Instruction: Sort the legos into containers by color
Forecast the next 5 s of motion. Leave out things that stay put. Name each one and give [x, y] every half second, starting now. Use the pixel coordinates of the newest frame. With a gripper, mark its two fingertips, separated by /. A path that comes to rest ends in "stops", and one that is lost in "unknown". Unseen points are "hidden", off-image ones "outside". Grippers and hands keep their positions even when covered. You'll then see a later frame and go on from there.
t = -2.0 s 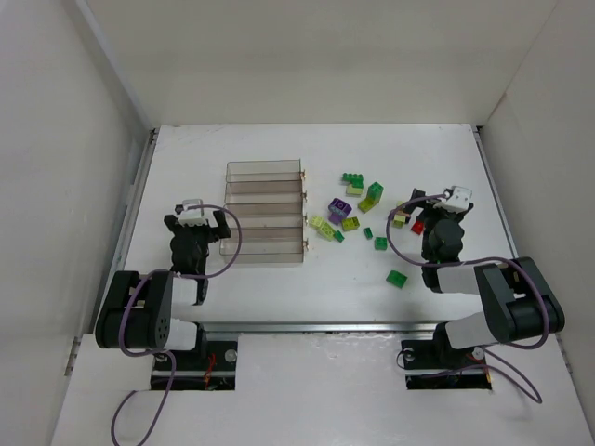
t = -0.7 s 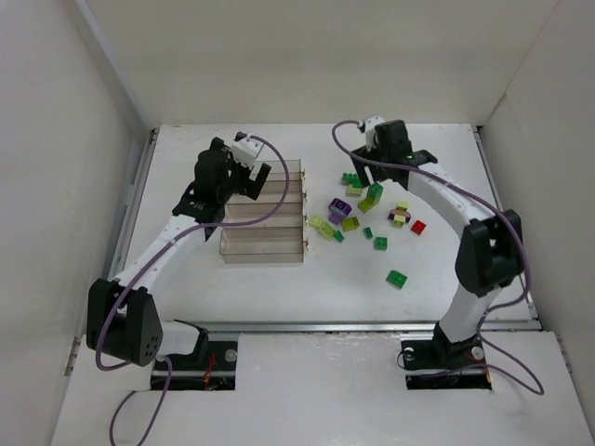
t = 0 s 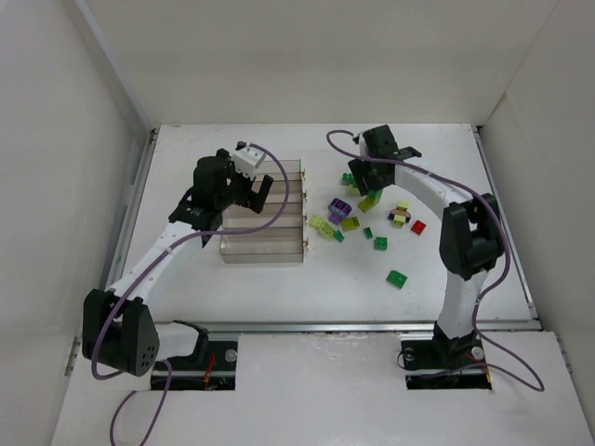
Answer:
green lego brick: [376, 189] [376, 189] [371, 190] [370, 189] [370, 188] hidden hidden hidden hidden [321, 139] [288, 172]
green lego brick: [374, 195] [373, 195] [368, 197] [368, 196] [359, 189] [338, 174] [320, 162] hidden hidden hidden hidden
small lime lego brick: [370, 200] [368, 199] [364, 202] [364, 200] [355, 193] [333, 178] [314, 165] hidden hidden hidden hidden
long lime lego brick: [365, 204] [363, 203] [358, 204] [357, 203] [349, 196] [327, 181] [309, 168] hidden hidden hidden hidden
robot's left gripper: [239, 172]/[269, 191] [239, 172]/[269, 191] [238, 172]/[269, 191] [238, 172]/[268, 191] [241, 171]/[268, 192] [283, 147]/[302, 179] [306, 144]/[322, 178] [307, 149]/[318, 174] [310, 155]/[315, 165] [260, 173]/[267, 182] [237, 178]/[246, 185]
robot's right gripper: [363, 191]/[382, 183] [365, 191]/[381, 185] [363, 195]/[382, 187] [362, 193]/[375, 188] [363, 186]/[372, 183] [344, 148]/[353, 148] [318, 156]/[326, 155] [311, 156]/[319, 156] [308, 157]/[315, 156] [316, 139]/[324, 140] [281, 171]/[289, 172]

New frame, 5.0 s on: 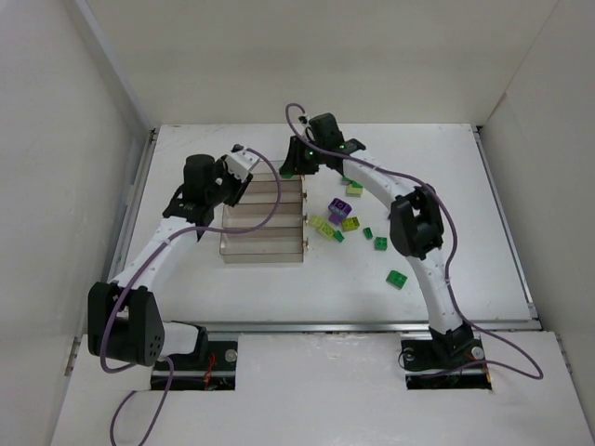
green lego brick: [287, 173] [283, 177] [281, 184] stops
green lego brick: hidden hidden hidden [276, 184] hidden hidden hidden hidden hidden hidden [277, 151]
robot's left gripper: [237, 178]/[246, 185] [238, 178]/[247, 185] [255, 182]/[262, 191] [279, 174]/[283, 185] [284, 173]/[288, 184] [282, 164]/[290, 186] [271, 163]/[282, 191] [274, 172]/[279, 184] [273, 171]/[277, 181] [267, 172]/[272, 182] [242, 190]/[249, 198]
robot's right gripper: [281, 171]/[289, 172] [272, 168]/[293, 169] [278, 171]/[293, 164] [279, 175]/[292, 168] [269, 179]/[281, 173] [270, 178]/[278, 175] [272, 179]/[278, 177] [273, 177]/[281, 175] [281, 176]/[286, 175] [277, 175]/[282, 174] [277, 154]/[283, 155]

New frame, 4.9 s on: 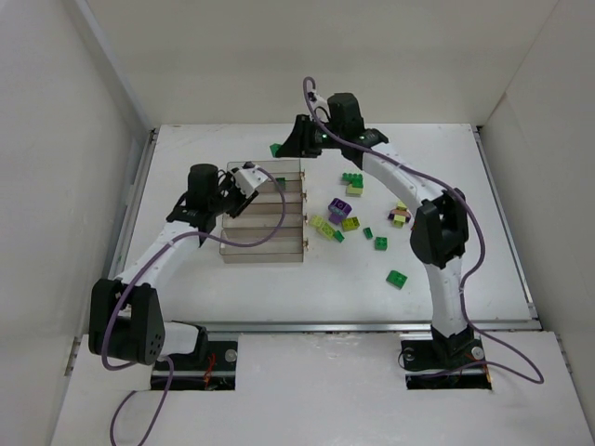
green lego brick: [276, 150] [279, 156] [278, 170] stops
small lime lego brick: hidden hidden hidden [264, 177] hidden hidden [269, 177] [273, 173] [298, 156] [282, 193] [277, 201]
long lime lego brick: hidden hidden hidden hidden hidden [263, 181] [262, 179] [260, 182] [246, 199] hidden [251, 189]
robot's left gripper: [244, 189]/[251, 197] [237, 188]/[245, 195] [240, 187]/[248, 194] [260, 172]/[266, 182] [266, 167]/[271, 178] [258, 156]/[275, 190] [255, 165]/[265, 183] [259, 172]/[264, 182] [238, 195]/[245, 204] [233, 187]/[241, 195] [239, 186]/[247, 193]
robot's right gripper: [276, 155]/[282, 155] [278, 160]/[284, 162] [270, 161]/[291, 164] [268, 161]/[283, 153] [261, 174]/[268, 170] [262, 173]/[267, 171] [265, 173]/[271, 171] [268, 172]/[274, 170] [293, 155]/[299, 155] [275, 191]/[287, 190] [273, 184]/[292, 181]

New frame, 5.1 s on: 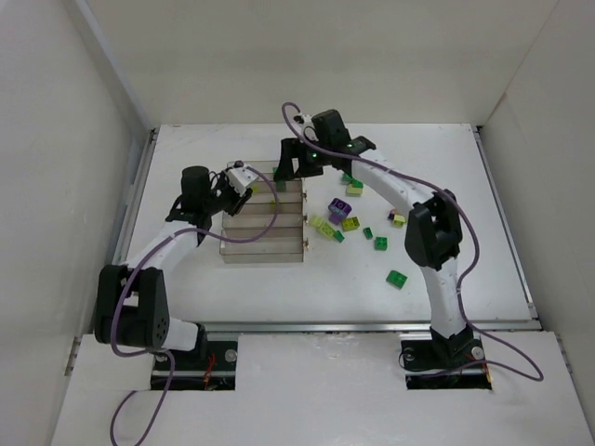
small lime lego brick: [275, 203] [276, 204] [293, 202] stops
long lime lego brick: [251, 189] [261, 189] hidden [242, 197] hidden hidden hidden [244, 195] stops
purple curved lego brick: [400, 216] [400, 216] [400, 216] [400, 216] [400, 216] [400, 216] [401, 216] [379, 188] [341, 162] [308, 154] [301, 161]
small pale yellow-green lego brick: [399, 221] [399, 221] [399, 221] [399, 221] [399, 221] [399, 221] [400, 222] [378, 194] [342, 168] [311, 160] hidden
robot's left gripper: [244, 186]/[251, 194] [256, 184]/[261, 192] [252, 179]/[266, 202] [257, 166]/[276, 188] [261, 173]/[279, 196] [260, 175]/[278, 197] [259, 174]/[277, 197] [264, 174]/[281, 198] [297, 151]/[312, 177] [298, 151]/[317, 167] [302, 154]/[310, 158]
robot's right gripper: [275, 179]/[294, 176] [300, 174]/[321, 172] [317, 167]/[342, 165] [371, 168]/[399, 175] [390, 192]/[415, 200] [396, 203]/[406, 206] [397, 210]/[407, 213] [390, 186]/[400, 189] [315, 143]/[326, 145] [302, 141]/[312, 142] [299, 141]/[309, 143]

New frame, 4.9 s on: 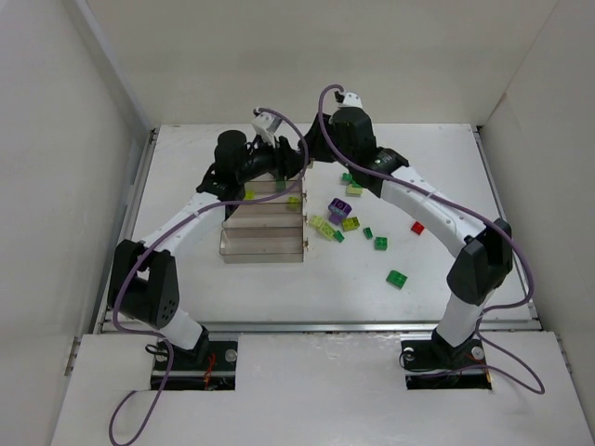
pale yellow-green lego brick: hidden hidden hidden [277, 190] [279, 198] hidden hidden hidden hidden [263, 196] [263, 196]
purple curved lego brick: [303, 158] [293, 169] [247, 180] [238, 178] [238, 179] [252, 182] [271, 184] [281, 188] [281, 190] stops
robot's left gripper: [302, 154]/[310, 159] [290, 165]/[299, 170] [247, 180]/[257, 184] [227, 177]/[237, 180] [230, 177]/[240, 180] [244, 178]/[253, 183] [277, 181]/[280, 191] [287, 186]/[288, 197] [285, 187]/[287, 198] [285, 186]/[288, 211] [282, 184]/[286, 210]
robot's right gripper: [299, 142]/[309, 144] [289, 137]/[299, 139] [269, 147]/[278, 148] [265, 188]/[274, 188] [259, 191]/[280, 188] [272, 176]/[293, 171] [298, 197]/[308, 173] [289, 198]/[293, 177] [285, 198]/[287, 187] stops

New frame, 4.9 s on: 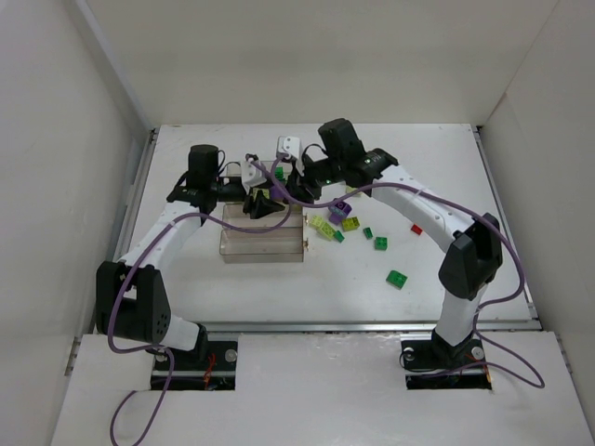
purple curved lego brick: [278, 193] [277, 188] [276, 183] [284, 164] [288, 155] [287, 157] [287, 160] hidden hidden [283, 220] [283, 220]
small pale yellow-green lego brick: hidden hidden hidden hidden [248, 188] [248, 189] [254, 197] stops
robot's left gripper: [283, 187]/[286, 206] [278, 183]/[282, 206] [282, 184]/[284, 194] [264, 195]/[268, 204] [245, 184]/[253, 190] [241, 182]/[249, 188] [237, 176]/[256, 190] [192, 162]/[218, 161] [192, 171]/[219, 170] [204, 169]/[230, 172] [211, 168]/[236, 173]
robot's right gripper: [283, 200]/[284, 190] [284, 196]/[285, 185] [282, 192]/[284, 181] [291, 174]/[295, 165] [289, 165]/[294, 157] [289, 165]/[294, 157] [289, 167]/[294, 160] [275, 206]/[279, 197] [274, 218]/[281, 201] [294, 182]/[313, 162] [326, 209]/[346, 194]

